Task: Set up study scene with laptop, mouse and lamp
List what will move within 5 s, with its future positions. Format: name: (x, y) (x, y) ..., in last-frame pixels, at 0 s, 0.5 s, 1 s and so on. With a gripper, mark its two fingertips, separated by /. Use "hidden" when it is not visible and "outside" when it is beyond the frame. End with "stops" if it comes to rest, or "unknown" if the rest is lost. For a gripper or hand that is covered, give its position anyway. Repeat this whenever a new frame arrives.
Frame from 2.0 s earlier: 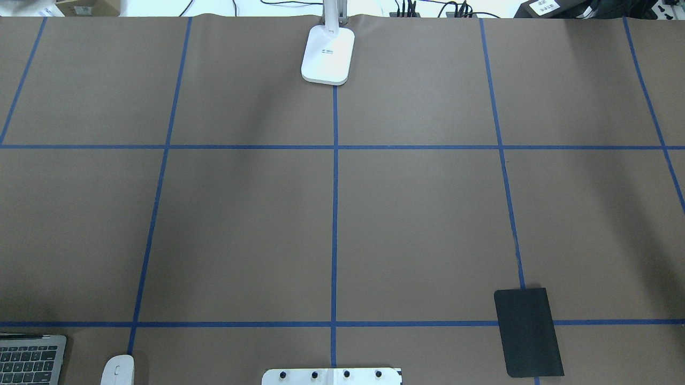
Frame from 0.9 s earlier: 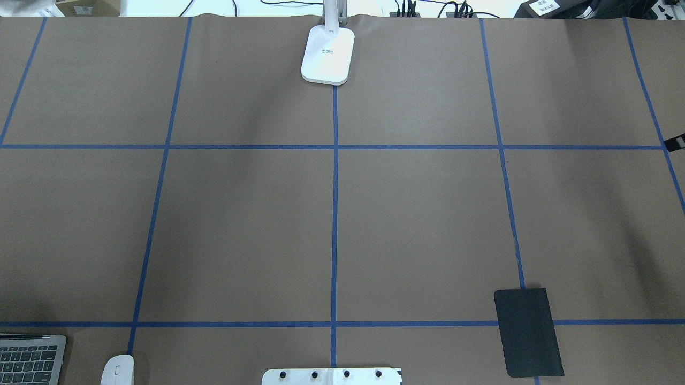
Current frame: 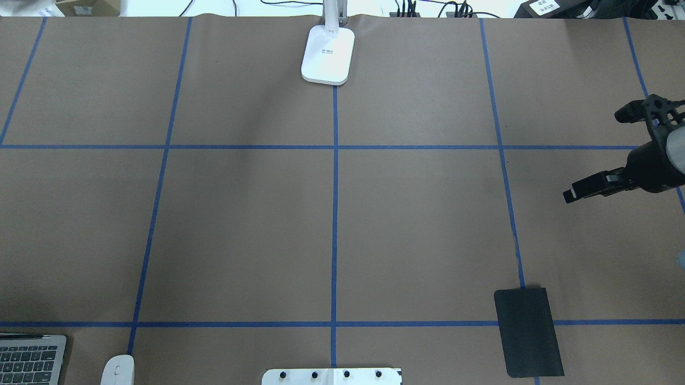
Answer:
robot's right gripper: (569, 196)/(604, 190) (545, 226)/(580, 218) (545, 233)/(580, 223) (549, 235)/(583, 224) stops

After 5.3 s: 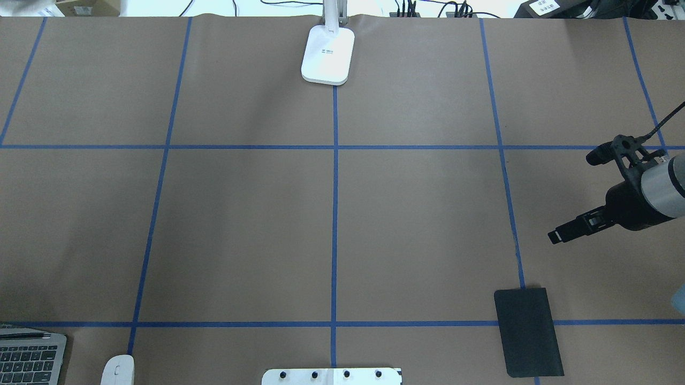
silver laptop: (29, 356) (28, 352) (27, 349) (28, 341) (32, 328) (36, 307) (64, 270) (108, 226) (151, 182) (175, 162) (189, 155)
robot's left gripper: outside outside outside outside outside outside outside outside (91, 116)/(91, 118) (128, 89)/(127, 92) (149, 84)/(149, 87)
robot's right gripper: (551, 238)/(584, 225) (551, 238)/(584, 225) (551, 238)/(584, 225) (551, 237)/(584, 224) (552, 238)/(585, 225) (552, 238)/(585, 225) (562, 243)/(596, 231) (570, 247)/(605, 235) (572, 247)/(608, 237) stops

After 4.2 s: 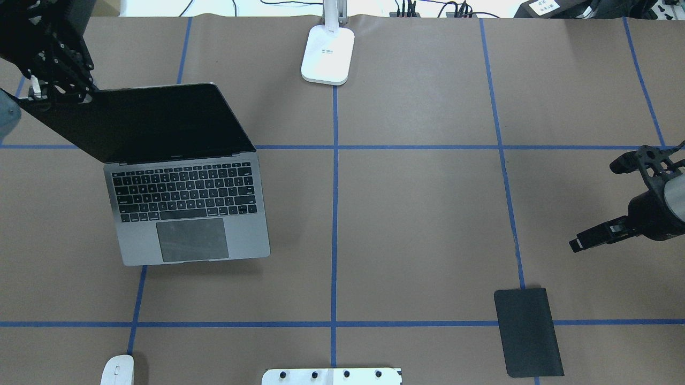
silver laptop: (167, 166) (180, 159) (193, 153) (210, 141) (219, 132) (223, 127) (225, 124) stops
robot's left gripper: (104, 104)/(103, 106) (141, 86)/(140, 89) (152, 82)/(152, 84) (167, 70)/(167, 73) (174, 65)/(174, 67) (184, 57)/(184, 59) (188, 54)/(188, 56) (196, 57)/(195, 59) (195, 58)/(194, 61) (198, 58)/(198, 61) (200, 45)/(198, 65)

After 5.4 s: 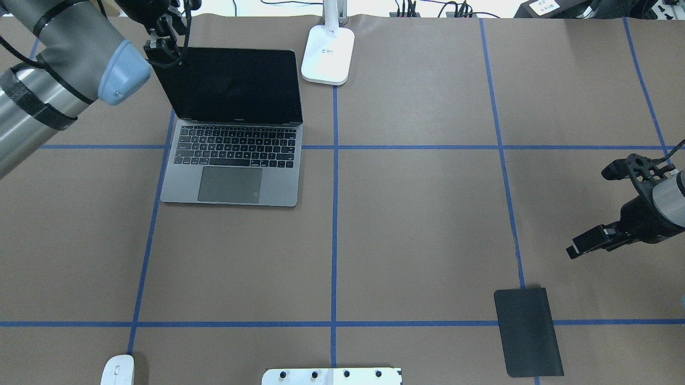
black mouse pad: (529, 332) (529, 332) (529, 332) (529, 332) (529, 332) (529, 332) (526, 333) (523, 335) (522, 324) (520, 309) (524, 275)
robot's left gripper: (184, 37)/(184, 67) (120, 75)/(133, 112) (51, 126)/(79, 158) (31, 154)/(68, 178) (33, 162)/(71, 186) (33, 162)/(71, 186) (33, 162)/(71, 186) (31, 163)/(69, 187) (31, 164)/(68, 188) (29, 164)/(67, 188) (12, 178)/(51, 200)
robot's right gripper: (570, 252)/(605, 245) (548, 275)/(582, 270) (513, 302)/(550, 298) (525, 320)/(562, 316) (524, 327)/(561, 322) (522, 326)/(556, 322) (525, 325)/(550, 322) (534, 323)/(542, 322) (536, 320)/(537, 320) (535, 298)/(536, 298) (540, 256)/(541, 256)

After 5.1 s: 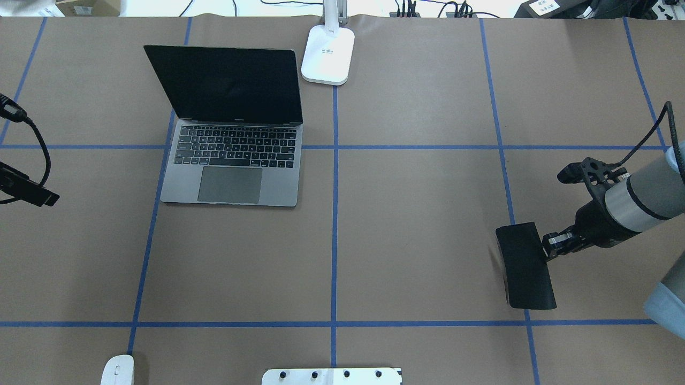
black mouse pad: (526, 266) (507, 200) (479, 155) (436, 122) (406, 125) (390, 145) (393, 168) stops
robot's left gripper: (7, 181)/(48, 202) outside/(44, 206) (9, 235)/(56, 235) (20, 245)/(67, 244) (21, 247)/(68, 246) (21, 247)/(68, 246) (31, 260)/(78, 257) (63, 306)/(111, 301) (73, 346)/(122, 344) (85, 370)/(132, 370) (92, 372)/(138, 373)
robot's right gripper: (539, 244)/(540, 244) (516, 185)/(517, 185) (478, 129)/(479, 129) (434, 104)/(435, 104) (413, 95)/(414, 95) (407, 100)/(413, 100) (391, 101)/(428, 95) (406, 110)/(449, 99) (421, 133)/(459, 119) (426, 132)/(463, 116) (426, 129)/(463, 113)

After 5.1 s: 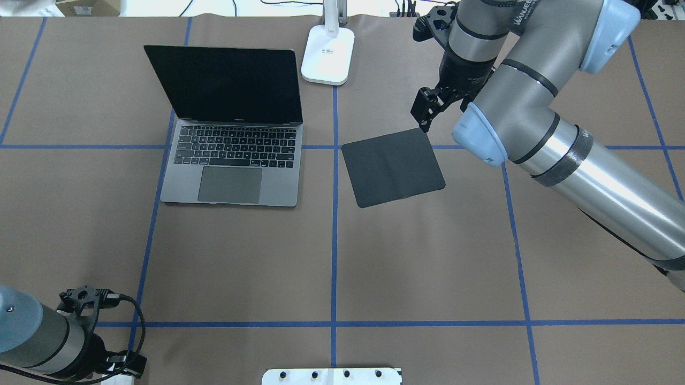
white computer mouse: (118, 374) (118, 374) (118, 374) (124, 374) (128, 374) (128, 373) (133, 360) (138, 346) (207, 258) (255, 198) (305, 159)
robot's left gripper: (93, 373)/(138, 373) (93, 381)/(137, 380) outside outside outside outside (118, 378)/(149, 376) (137, 327)/(166, 328) (193, 260)/(223, 262) (243, 200)/(271, 202) (294, 164)/(322, 164)
robot's right gripper: (425, 129)/(463, 113) (423, 129)/(461, 112) (423, 129)/(461, 111) (424, 129)/(461, 112) (424, 129)/(462, 112) (425, 130)/(462, 112) (427, 132)/(464, 114) (431, 132)/(469, 114) (436, 131)/(474, 115) (446, 130)/(485, 115) (459, 130)/(497, 115)

